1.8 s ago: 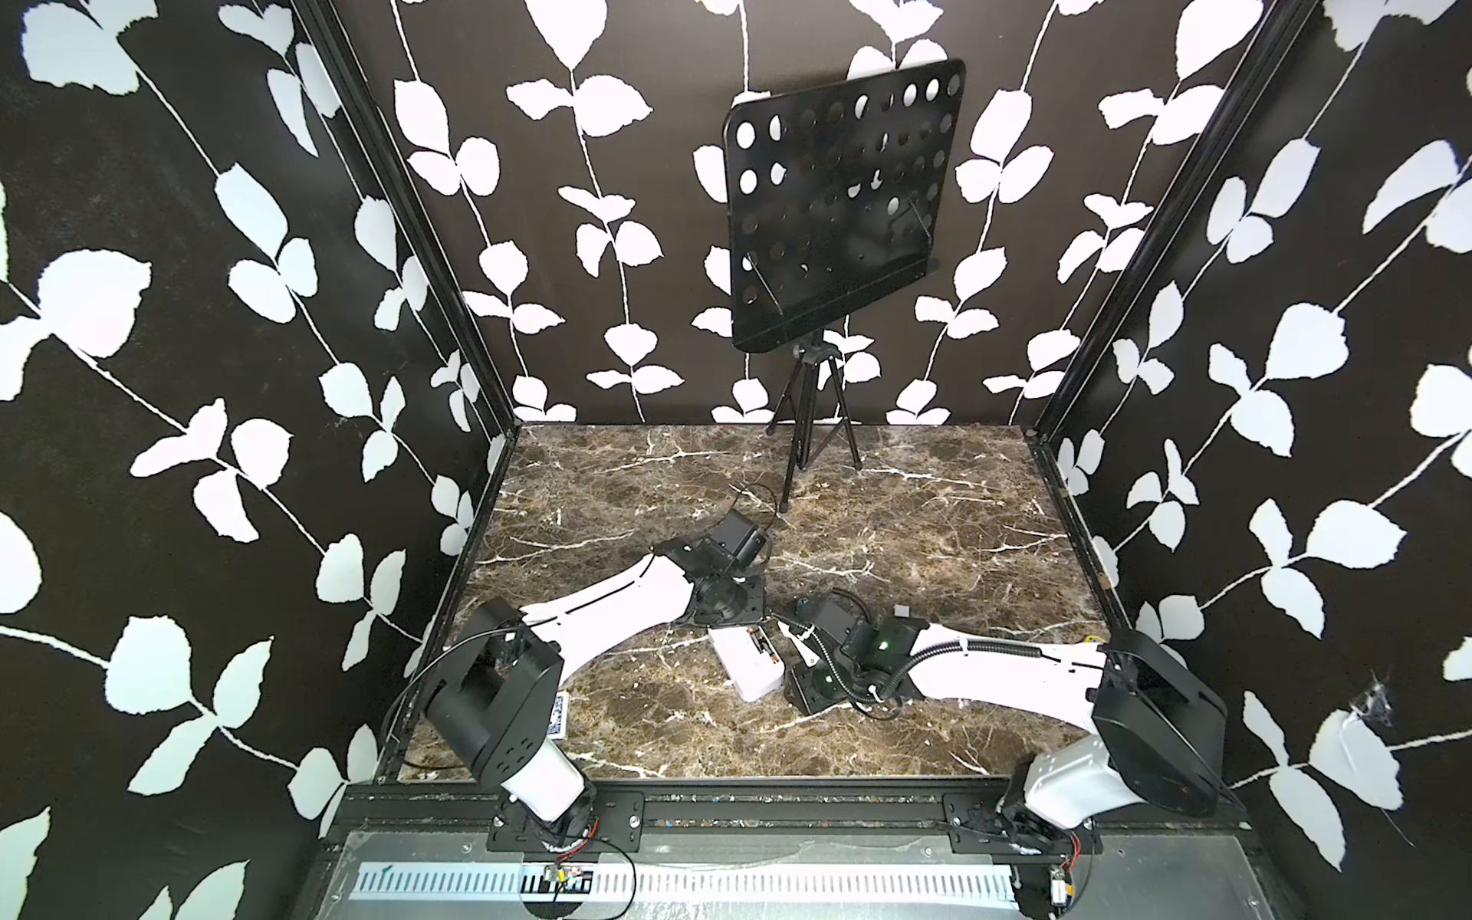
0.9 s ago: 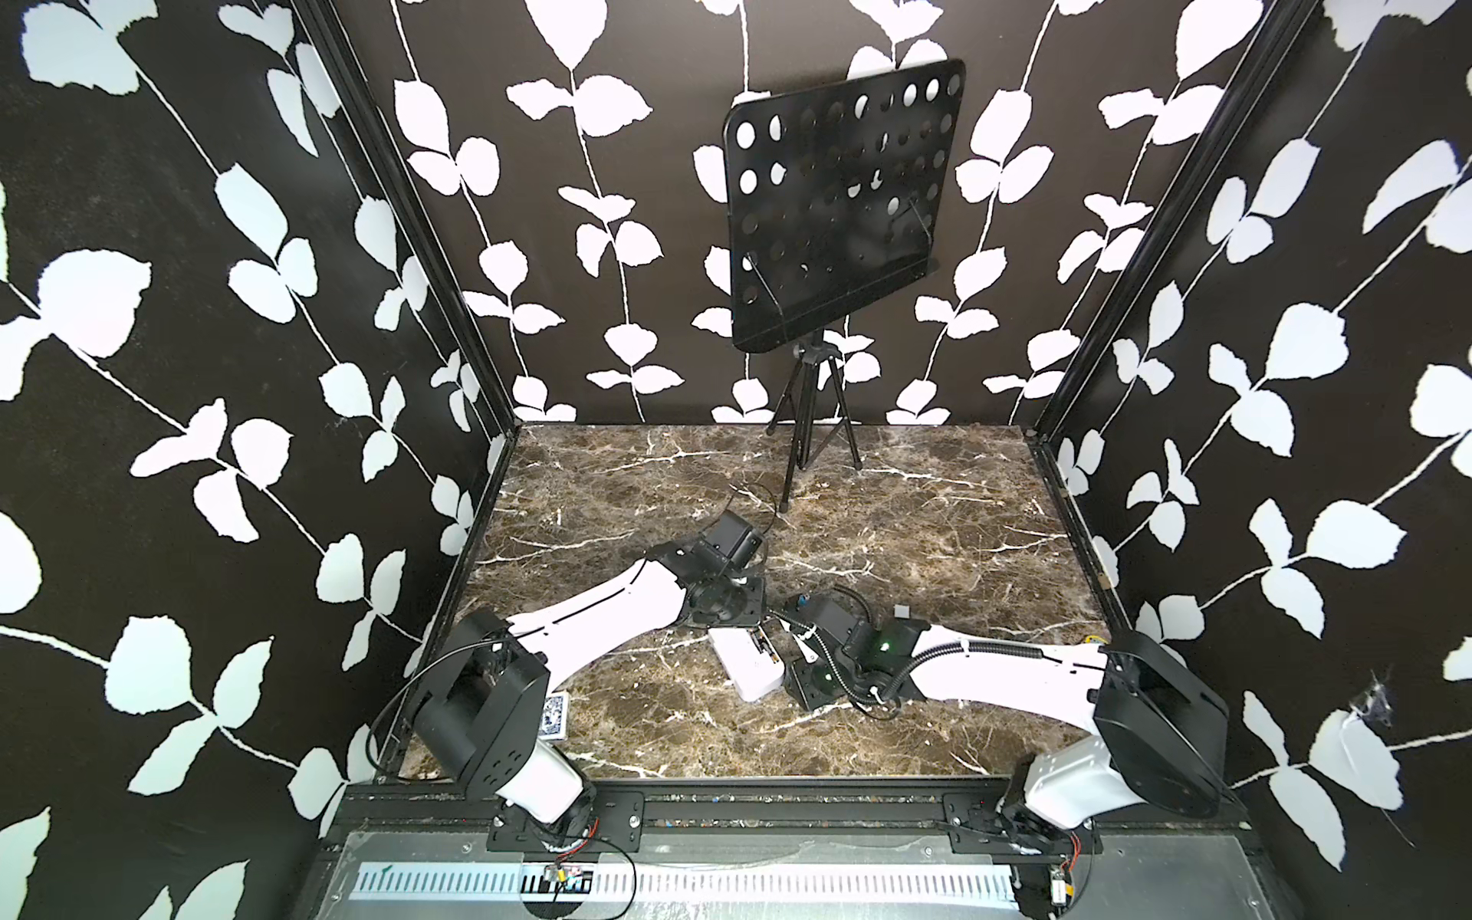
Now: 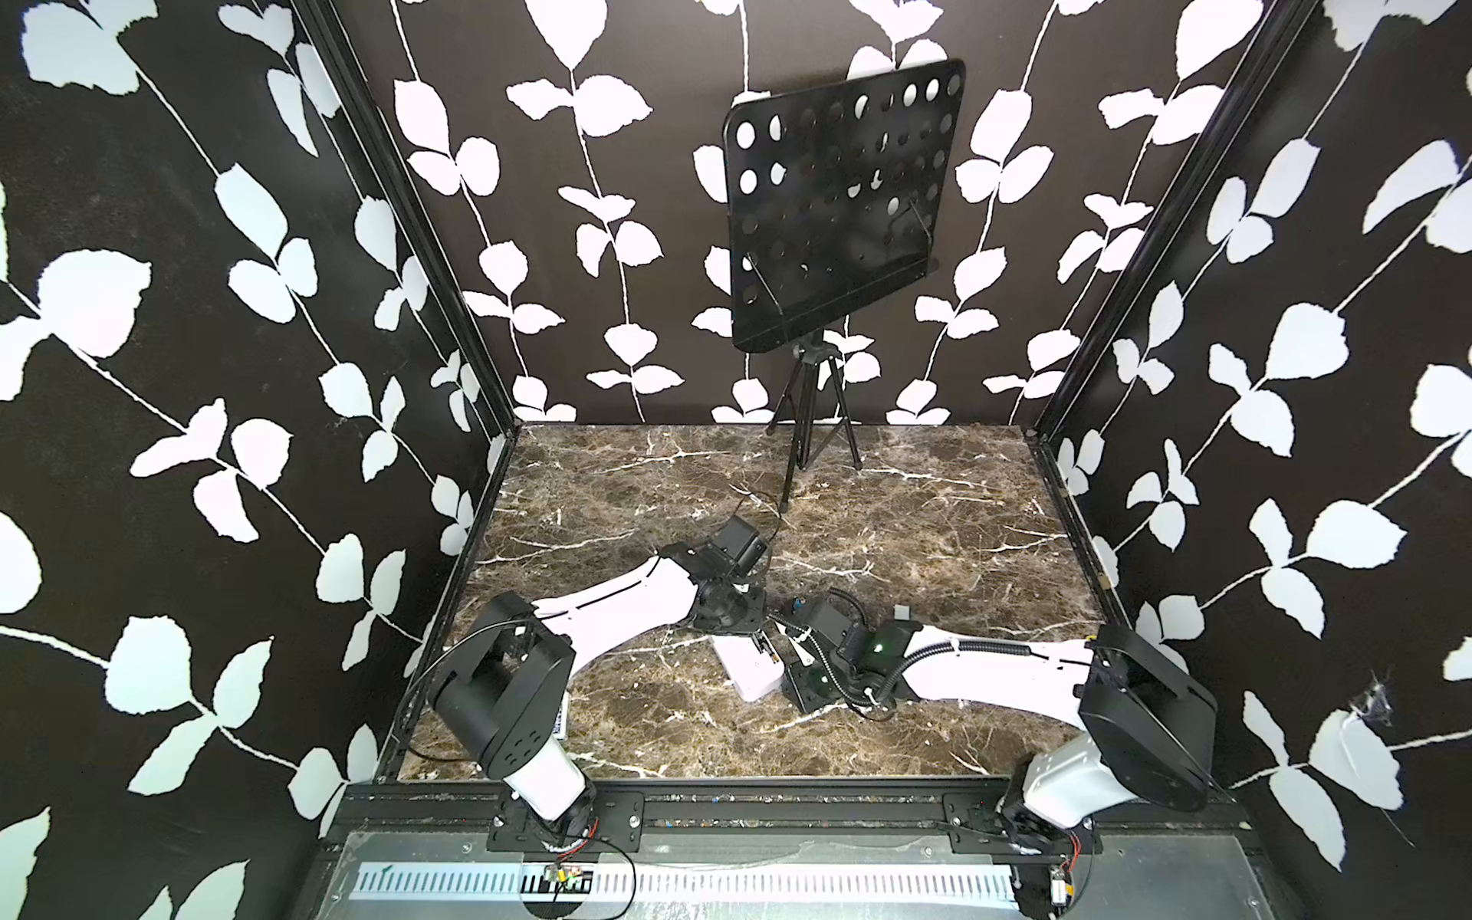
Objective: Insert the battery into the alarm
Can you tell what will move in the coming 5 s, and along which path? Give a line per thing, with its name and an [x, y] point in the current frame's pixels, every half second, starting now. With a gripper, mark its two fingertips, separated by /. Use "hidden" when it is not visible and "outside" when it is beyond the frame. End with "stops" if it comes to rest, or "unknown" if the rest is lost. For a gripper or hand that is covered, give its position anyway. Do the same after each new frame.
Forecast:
left gripper: [713, 632]/[759, 626] [714, 635]/[759, 627] [716, 636]/[754, 627] [728, 650]/[732, 622] [734, 653]/[730, 621] [738, 649]/[731, 619] [738, 646]/[731, 616] [734, 635]/[736, 614] [734, 637]/[738, 616] [720, 639]/[725, 619] [699, 646]/[704, 626]
right gripper: [796, 706]/[782, 676] [796, 708]/[782, 678] [789, 688]/[776, 658] [769, 647]/[759, 623] [766, 651]/[757, 626] [766, 657]/[757, 632] [766, 658]/[757, 632] [768, 649]/[759, 623] [780, 658]/[766, 630] [766, 681]/[757, 651] [745, 690]/[734, 658]

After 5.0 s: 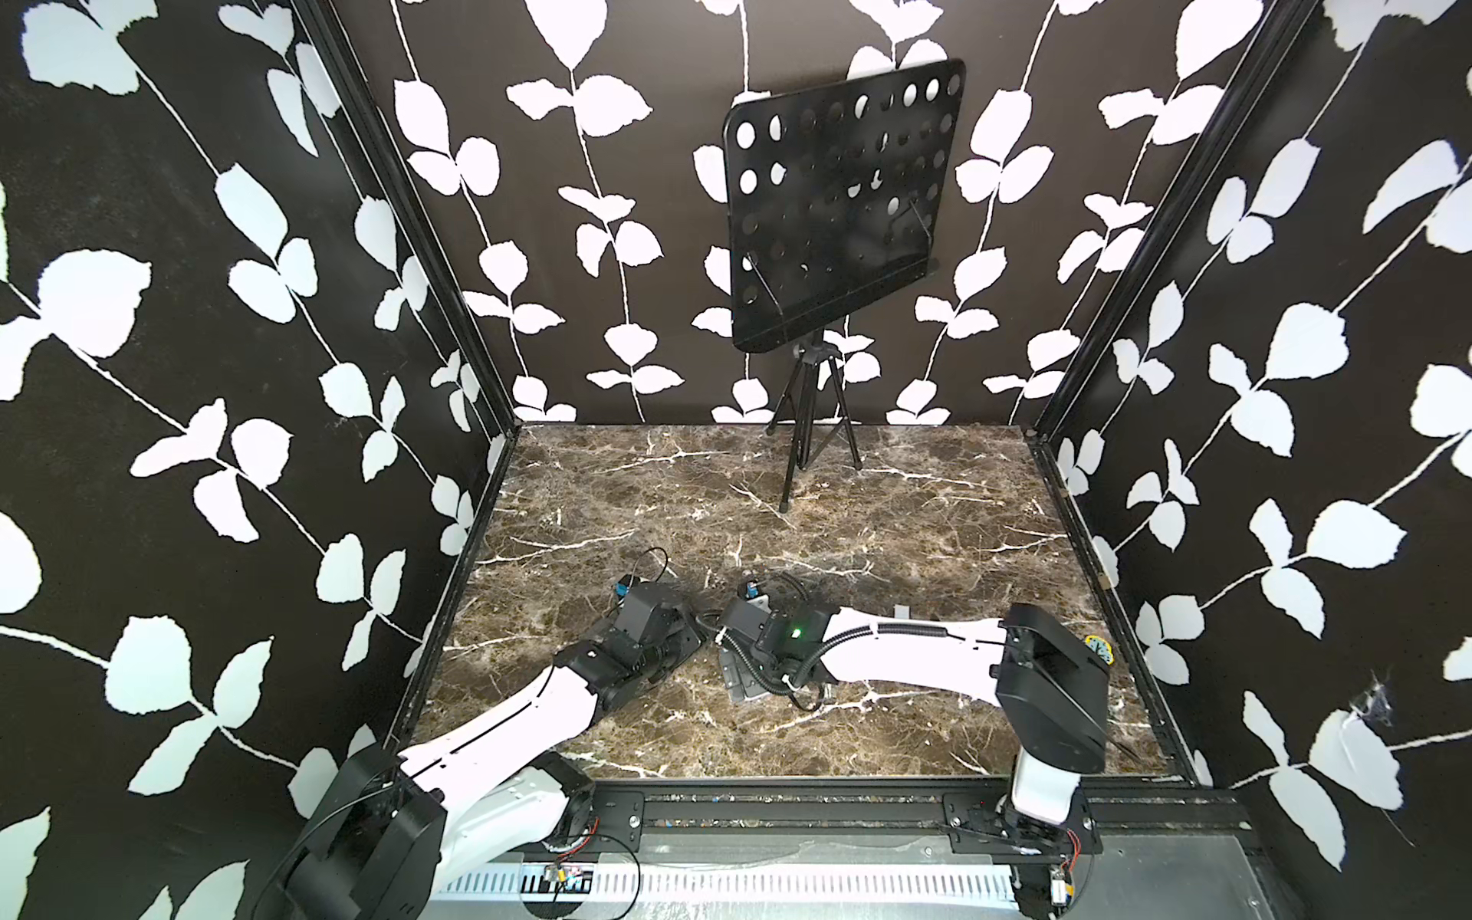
white alarm clock: [745, 653] [746, 653] [749, 651] [742, 639] [735, 628] [733, 624] [726, 633] [728, 638] [761, 632] [771, 639] [772, 644]
left gripper: [699, 646]/[704, 626] [695, 652]/[701, 631] [698, 655]/[709, 631] [702, 640]/[725, 621] [706, 625]/[740, 611] [715, 611]/[758, 610] [712, 620]/[750, 618] [709, 642]/[737, 622] [743, 634]/[764, 611] [753, 641]/[775, 618] [754, 647]/[774, 627]
right gripper: [745, 690]/[734, 658] [742, 698]/[730, 664] [757, 700]/[746, 669] [770, 683]/[763, 657] [783, 666]/[779, 644] [797, 658]/[795, 637] [806, 660]/[804, 638] [811, 655]/[808, 637] [837, 649]/[831, 631] [891, 664]/[881, 645] [913, 669]/[902, 651]

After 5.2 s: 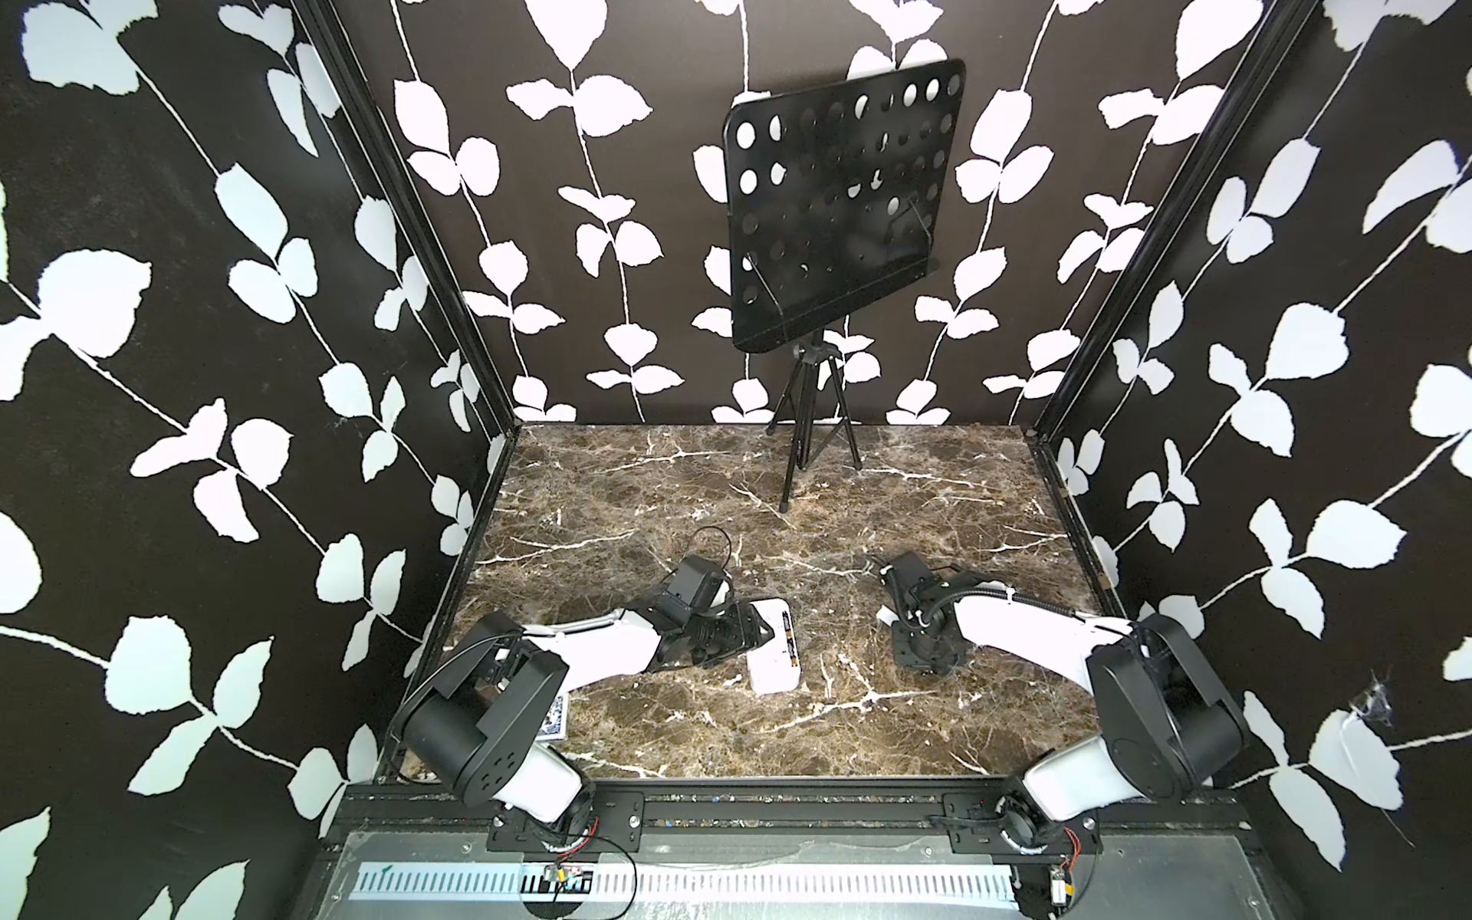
left gripper: [752, 649]/[770, 630] [750, 651]/[770, 632] [745, 653]/[764, 635] [741, 660]/[759, 642] [741, 660]/[759, 642] [741, 660]/[759, 642] [738, 651]/[752, 630] [748, 626]/[774, 604] [759, 609]/[794, 586] [734, 639]/[754, 609] [750, 667]/[759, 639]
right gripper: [913, 669]/[902, 651] [909, 667]/[897, 649] [869, 646]/[865, 626] [782, 646]/[780, 623] [780, 649]/[775, 626] [777, 658]/[773, 632] [794, 653]/[789, 626] [795, 685]/[785, 657] [800, 711]/[787, 681] [835, 609]/[830, 584] [821, 609]/[814, 586]

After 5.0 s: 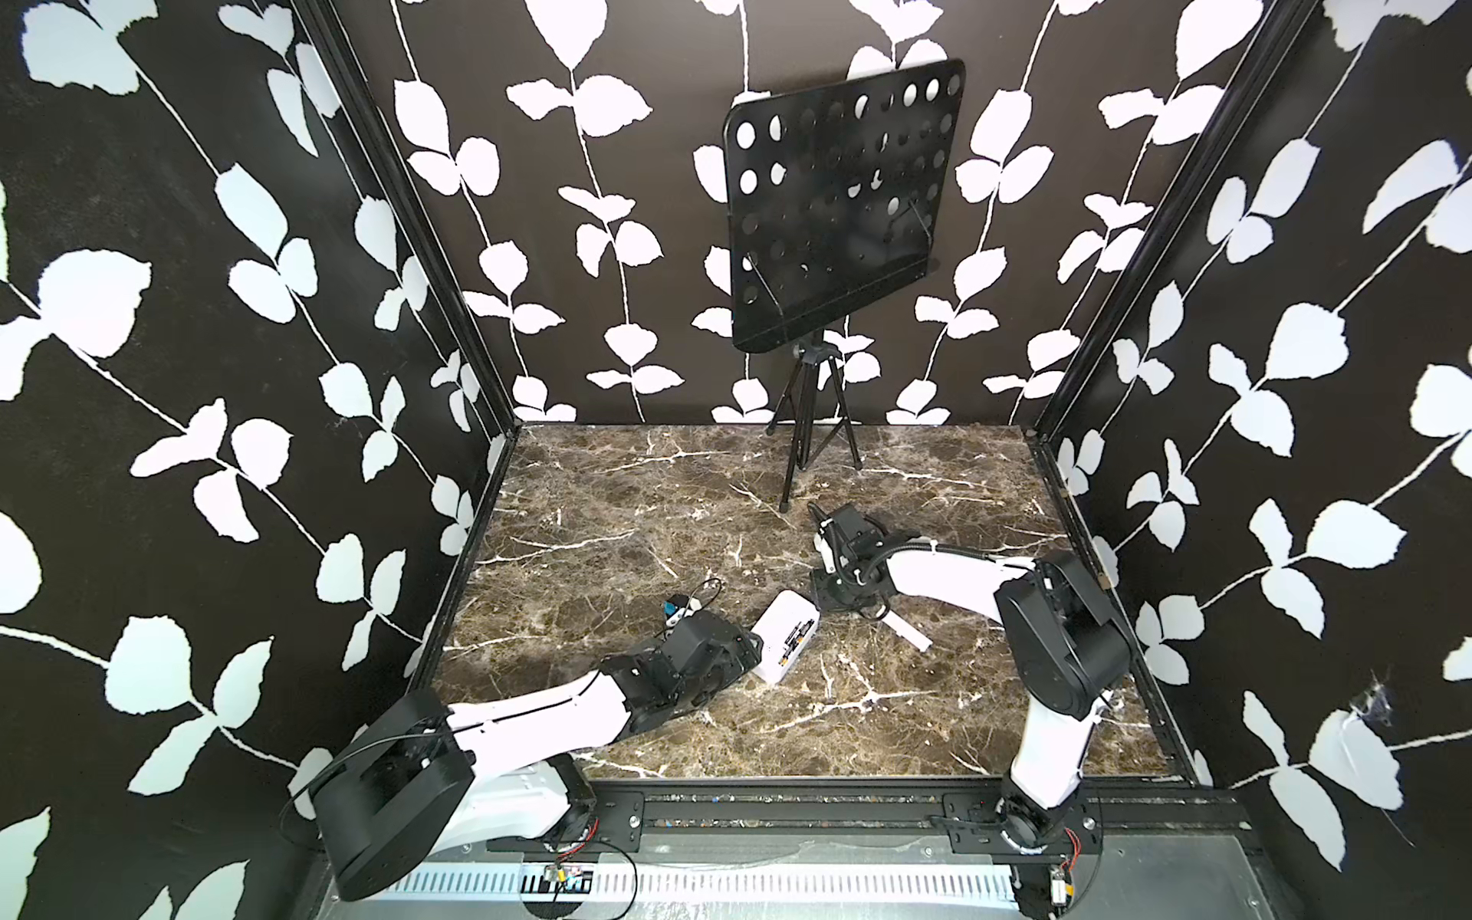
small dark battery: [794, 639] [794, 639] [794, 639] [792, 644] [787, 662] stops
right gripper: [821, 609]/[814, 586] [830, 639]/[823, 615] [830, 630]/[823, 606] [815, 608]/[808, 585] [826, 652]/[817, 626] [815, 666]/[806, 639] [797, 675]/[788, 647] [792, 675]/[783, 649] [791, 674]/[782, 648] [786, 673]/[779, 645] [785, 665]/[775, 638]

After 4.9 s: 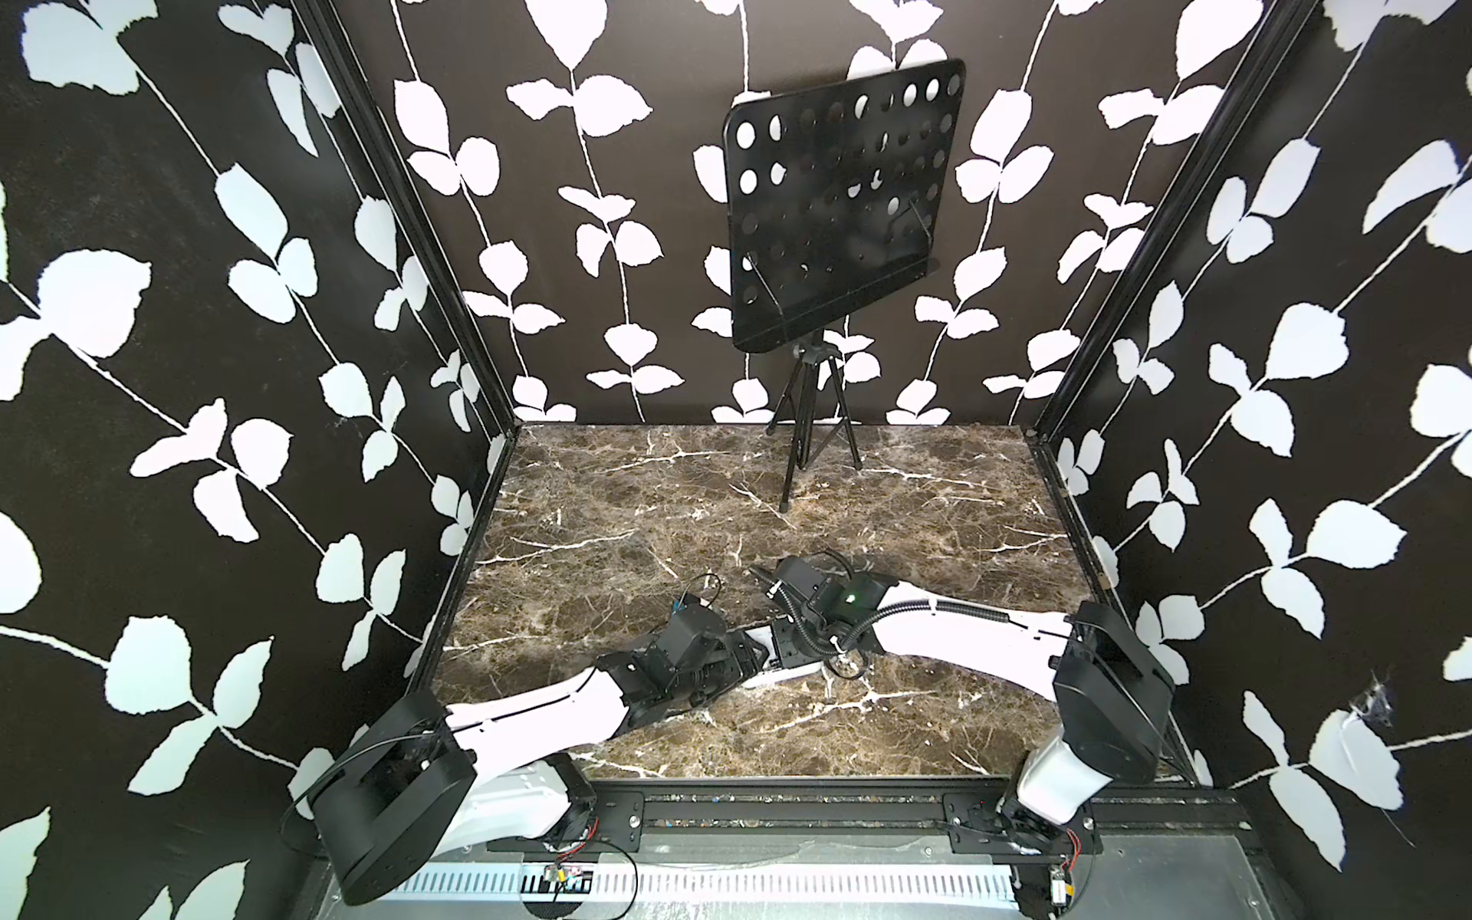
left gripper: [750, 674]/[768, 651] [745, 679]/[762, 654] [746, 681]/[763, 657] [749, 685]/[768, 662] [744, 689]/[762, 664] [735, 686]/[751, 659] [728, 664]/[744, 638] [721, 639]/[737, 615] [722, 639]/[741, 619] [715, 675]/[739, 656] [716, 672]/[740, 650]
right gripper: [784, 665]/[775, 637] [786, 670]/[777, 642] [787, 672]/[777, 644] [783, 675]/[772, 648] [776, 678]/[765, 651] [765, 678]/[754, 653] [780, 688]/[769, 661] [799, 698]/[788, 669] [798, 683]/[788, 655] [799, 644]/[793, 620] [798, 659]/[796, 636]

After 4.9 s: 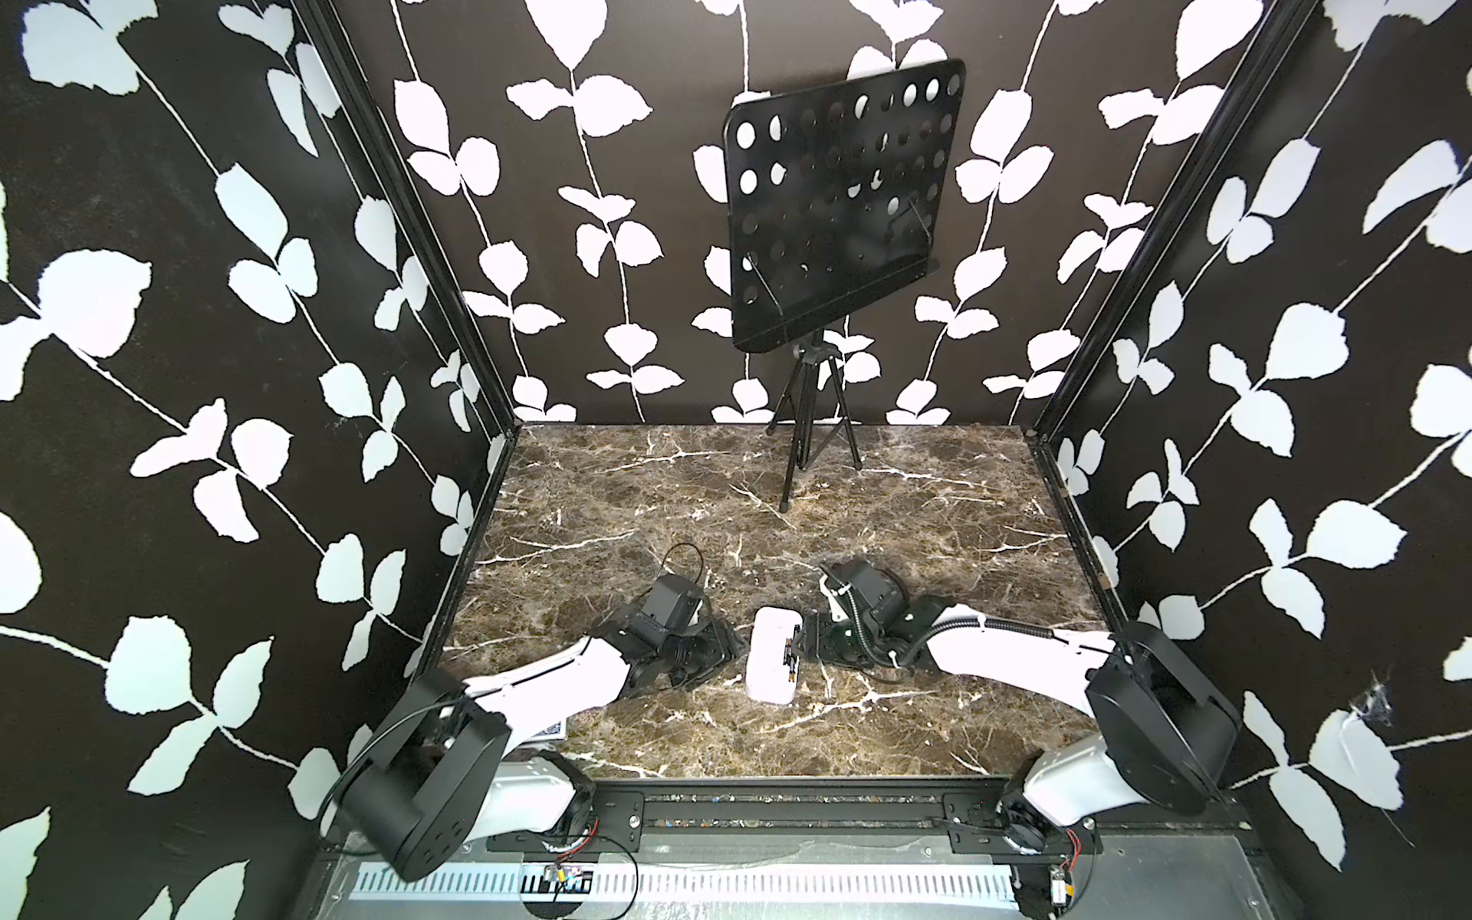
left gripper: [713, 672]/[736, 651] [726, 672]/[750, 648] [734, 672]/[759, 646] [734, 672]/[759, 646] [734, 672]/[759, 646] [729, 654]/[754, 632] [765, 634]/[794, 611] [808, 634]/[842, 613] [819, 635]/[852, 615] stops
right gripper: [800, 658]/[798, 635] [790, 662]/[789, 641] [783, 665]/[783, 644] [781, 665]/[780, 643] [778, 665]/[776, 642] [786, 642]/[782, 619] [892, 635]/[884, 612] [908, 629]/[901, 608] [894, 644]/[887, 620] [884, 655]/[876, 629] [881, 654]/[872, 629]

